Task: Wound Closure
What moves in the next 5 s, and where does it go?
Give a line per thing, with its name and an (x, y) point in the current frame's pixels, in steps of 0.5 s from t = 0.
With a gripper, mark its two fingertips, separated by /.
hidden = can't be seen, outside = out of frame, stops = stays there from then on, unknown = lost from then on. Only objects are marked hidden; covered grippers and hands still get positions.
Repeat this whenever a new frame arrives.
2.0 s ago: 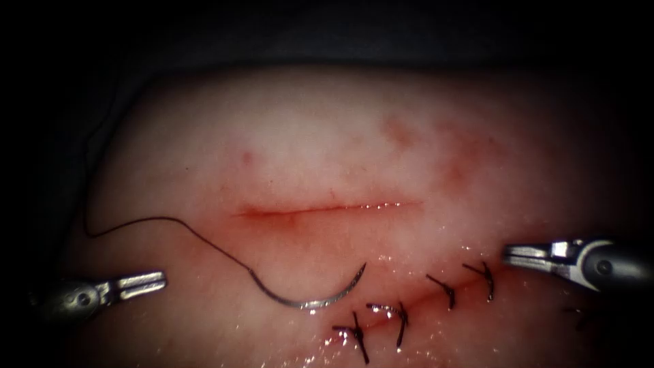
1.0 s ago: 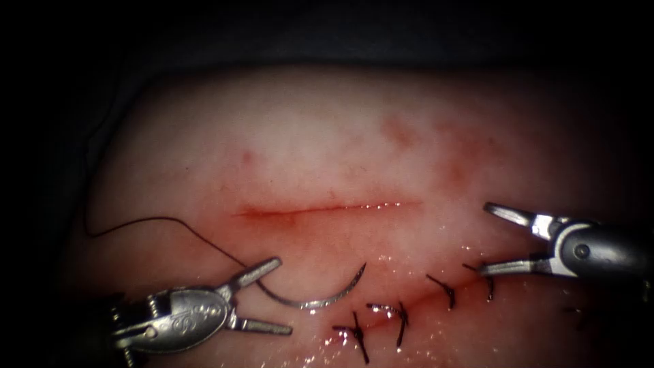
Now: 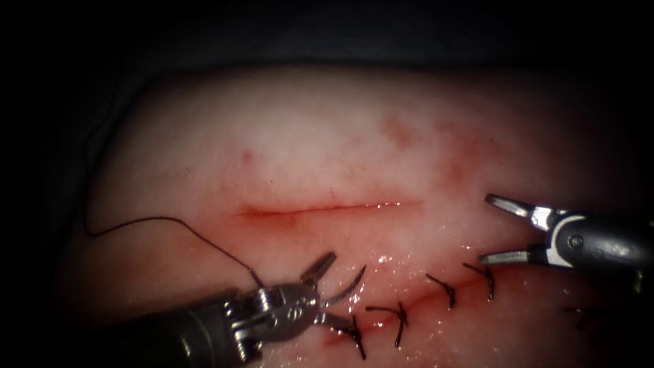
curved suture needle: (309, 296) (277, 260) (262, 222) (261, 191) (275, 190) (281, 187) (288, 188) (298, 186) (309, 177) (311, 161) (307, 163)
black suture thread: (118, 223) (120, 180) (145, 113) (181, 43) (202, 30) (214, 26) (221, 26) (227, 25) (232, 23) (241, 20) (240, 20)
left gripper: (334, 255)/(350, 326) (317, 245)/(321, 279) (309, 224)/(308, 241) (310, 201)/(309, 216) (323, 203)/(323, 217) (327, 206)/(326, 220) (335, 208)/(334, 222) (334, 196)/(333, 229) (322, 164)/(319, 244) (329, 167)/(330, 233) (339, 185)/(339, 199)
right gripper: (486, 198)/(480, 259) (486, 187)/(480, 249) (444, 147)/(439, 202) (377, 100)/(378, 140) (331, 104)/(341, 132) (299, 117)/(313, 144) (275, 133)/(292, 156) (266, 140)/(282, 159) (280, 136)/(285, 147) (288, 125)/(290, 132) (288, 123)/(288, 135)

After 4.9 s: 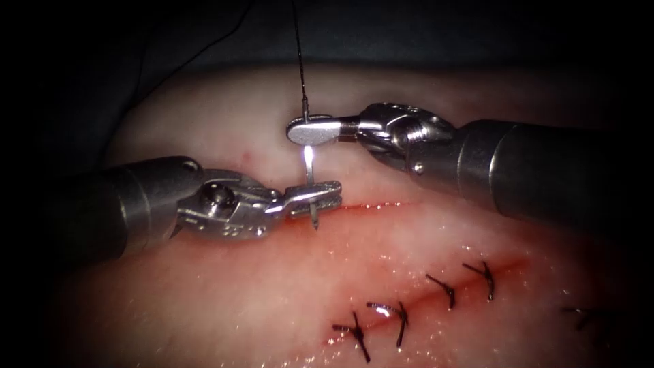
curved suture needle: (309, 164) (302, 159) (307, 159) (307, 162) (308, 166) (292, 171) (275, 155) (263, 140) (266, 138) (264, 144) (263, 168)
black suture thread: (242, 20) (229, 18) (231, 16) (229, 17) (222, 21) (219, 27) (200, 42) (183, 56) (180, 75) (172, 114) (177, 166)
left gripper: (340, 186)/(340, 200) (335, 180)/(335, 193) (340, 178)/(340, 192) (334, 175)/(334, 198) (305, 162)/(308, 218) (251, 223)/(255, 242) (263, 234)/(265, 247) (269, 248)/(271, 256) (268, 254)/(271, 262) (265, 256)/(268, 265) (252, 257)/(254, 266)
right gripper: (287, 127)/(287, 135) (291, 109)/(293, 135) (283, 114)/(286, 141) (281, 124)/(283, 148) (279, 129)/(280, 139) (266, 127)/(266, 140) (254, 113)/(251, 129) (244, 102)/(241, 118) (243, 98)/(241, 114) (237, 112)/(235, 128) (243, 143)/(241, 158)

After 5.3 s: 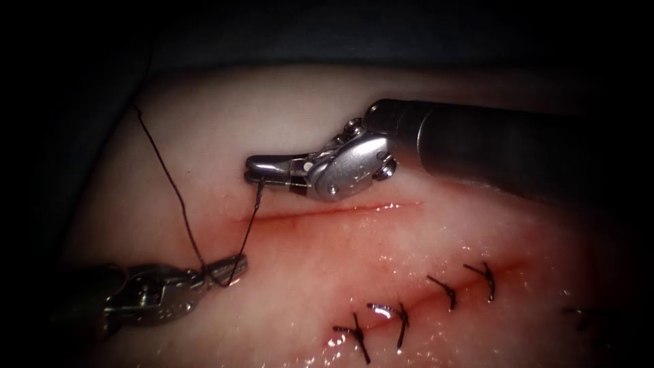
curved suture needle: (262, 183) (264, 195) (267, 206) (262, 211) (256, 219) (255, 228) (259, 210) (264, 197) (268, 193) stops
black suture thread: (180, 196) (185, 198) (190, 200) (187, 204) (183, 211) (181, 223) (180, 169) (179, 107) (182, 69) (194, 43) (206, 30)
left gripper: (244, 258)/(246, 267) (241, 250)/(244, 259) (238, 242)/(241, 251) (238, 243)/(241, 252) (235, 244)/(237, 252) (235, 244)/(237, 252) (241, 244)/(243, 252) (256, 246)/(258, 254) (265, 252)/(267, 261) (266, 259)/(268, 268) (264, 264)/(266, 273)
right gripper: (246, 163)/(244, 176) (249, 176)/(247, 190) (252, 190)/(250, 204) (246, 194)/(244, 210) (241, 201)/(239, 217) (241, 212)/(239, 227) (243, 189)/(240, 204) (249, 168)/(245, 183) (254, 159)/(250, 171) (252, 152)/(249, 164) (252, 152)/(249, 163)

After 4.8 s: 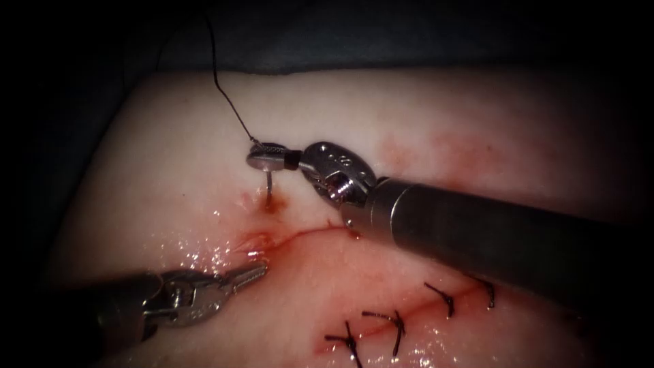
curved suture needle: (269, 190) (272, 192) (267, 204) (255, 217) (250, 213) (242, 205) (239, 202) (227, 200) (227, 219) (232, 224) (240, 221)
black suture thread: (204, 31) (209, 29) (208, 31) (204, 47) (201, 49) (194, 49) (176, 63) (149, 72) (148, 85) (156, 83) (169, 72)
left gripper: (265, 263)/(267, 272) (263, 266)/(265, 275) (260, 268)/(262, 276) (254, 270)/(256, 279) (250, 276)/(252, 284) (240, 282)/(242, 291) (235, 281)/(237, 290) (231, 281)/(233, 290) (227, 283)/(229, 292) (218, 284)/(221, 293) (207, 284)/(210, 293)
right gripper: (250, 149)/(247, 160) (255, 156)/(252, 166) (252, 171)/(249, 181) (240, 187)/(237, 198) (235, 184)/(233, 195) (226, 176)/(224, 185) (220, 175)/(220, 185) (203, 176)/(205, 184) (206, 198)/(208, 207) (211, 197)/(211, 213) (218, 180)/(214, 207)

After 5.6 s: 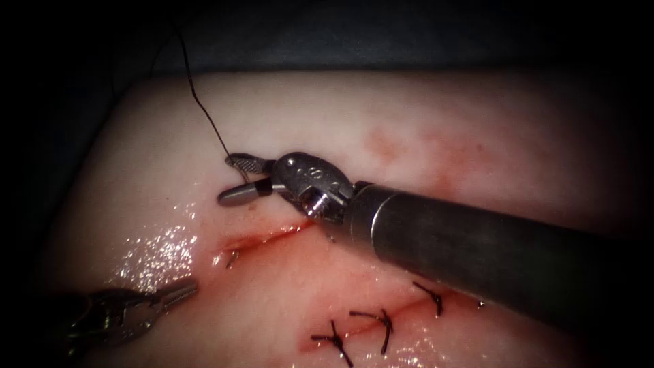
curved suture needle: (249, 217) (250, 215) (238, 209) (242, 220) (248, 227) (264, 218) (269, 218) (270, 219) (266, 240) (261, 266) (256, 291)
black suture thread: (184, 59) (184, 59) (198, 41) (192, 51) (193, 55) (221, 35) (230, 31) (232, 31) (233, 37) (234, 46) (235, 55)
left gripper: (194, 283)/(197, 292) (195, 282)/(198, 291) (198, 281)/(201, 290) (202, 274)/(205, 284) (209, 265)/(213, 278) (228, 245)/(233, 276) (246, 241)/(250, 273) (265, 236)/(268, 270) (269, 258)/(270, 288) (269, 287)/(267, 310) (270, 315)/(264, 332)
right gripper: (226, 159)/(218, 200) (233, 148)/(220, 178) (216, 159)/(211, 172) (217, 171)/(214, 191) (227, 172)/(227, 198) (272, 130)/(276, 155) (280, 125)/(284, 149) (277, 132)/(282, 155) (276, 135)/(280, 158) stops

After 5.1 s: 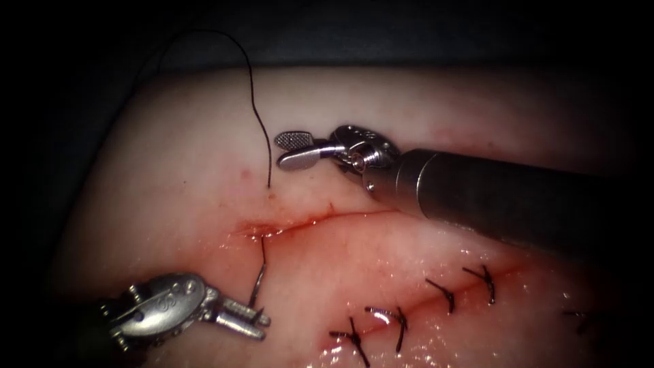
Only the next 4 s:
curved suture needle: (255, 296) (244, 210) (234, 134) (245, 131) (269, 172) (272, 172) (279, 179) (287, 187) (288, 190)
black suture thread: (235, 56) (227, 97) (219, 119) (216, 123) (220, 126) stops
left gripper: (270, 321)/(264, 336) (261, 248)/(258, 266) (254, 174)/(255, 193) (267, 171)/(268, 188) (290, 215)/(291, 230) (295, 213)/(295, 227) (290, 207)/(290, 252) (284, 201)/(285, 278) (268, 220)/(268, 262)
right gripper: (275, 139)/(278, 164) (289, 149)/(289, 164) (305, 150)/(305, 167) (297, 144)/(299, 165) (272, 140)/(275, 158) (270, 152)/(271, 175) (268, 162)/(268, 179) (266, 172)/(266, 182) (263, 169)/(262, 178)

